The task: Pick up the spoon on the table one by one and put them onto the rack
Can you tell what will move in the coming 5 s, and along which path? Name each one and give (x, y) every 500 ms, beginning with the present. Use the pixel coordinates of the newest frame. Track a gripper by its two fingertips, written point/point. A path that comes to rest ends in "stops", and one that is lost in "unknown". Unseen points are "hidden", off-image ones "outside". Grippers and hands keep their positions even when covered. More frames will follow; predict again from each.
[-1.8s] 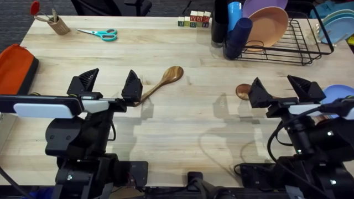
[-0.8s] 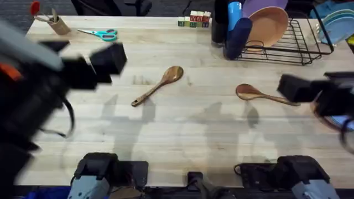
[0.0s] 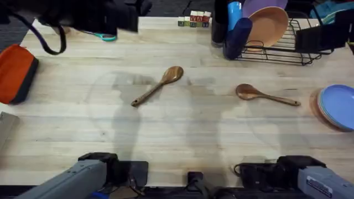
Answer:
wooden spoon: (159, 86) (159, 86) (159, 86) (159, 86) (159, 86) (159, 86) (158, 85) (160, 81) (171, 37) (188, 7) (205, 4)
robot's left gripper: (95, 19)/(130, 25) (121, 37)/(146, 47) (148, 71)/(166, 82) (151, 74)/(167, 85) (156, 74)/(170, 89) (156, 76)/(170, 91) (163, 83)/(163, 84) (163, 83)/(163, 83) (174, 45)/(174, 45) outside outside

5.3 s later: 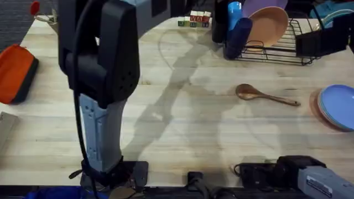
wooden spoon: (215, 2) (219, 7) (219, 11) (218, 14) stops
robot's right gripper: (301, 40)/(349, 28) (301, 40)/(349, 28) (301, 40)/(349, 28) (301, 40)/(349, 28) (301, 40)/(349, 28) (301, 40)/(349, 28) (299, 40)/(345, 28) (300, 72)/(342, 55) (291, 88)/(311, 63) (289, 94)/(303, 69) (274, 104)/(285, 83)

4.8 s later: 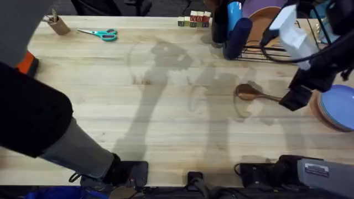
wooden spoon: (267, 96) (267, 96) (266, 97) (266, 98) (264, 99) (255, 95) (248, 72) (241, 37) (232, 2) (228, 3) (224, 5)
robot's right gripper: (282, 101)/(295, 79) (267, 106)/(277, 86) (262, 110)/(269, 92) (263, 103)/(266, 96) (263, 99)/(264, 98) (249, 101)/(249, 101) (250, 77)/(250, 77) (240, 12)/(240, 12) outside outside outside

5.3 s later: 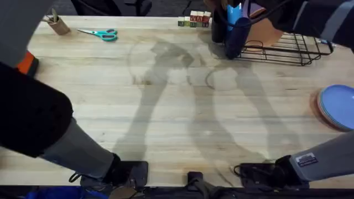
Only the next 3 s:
wooden spoon: (221, 6) (220, 8) (220, 9) (219, 11) stops

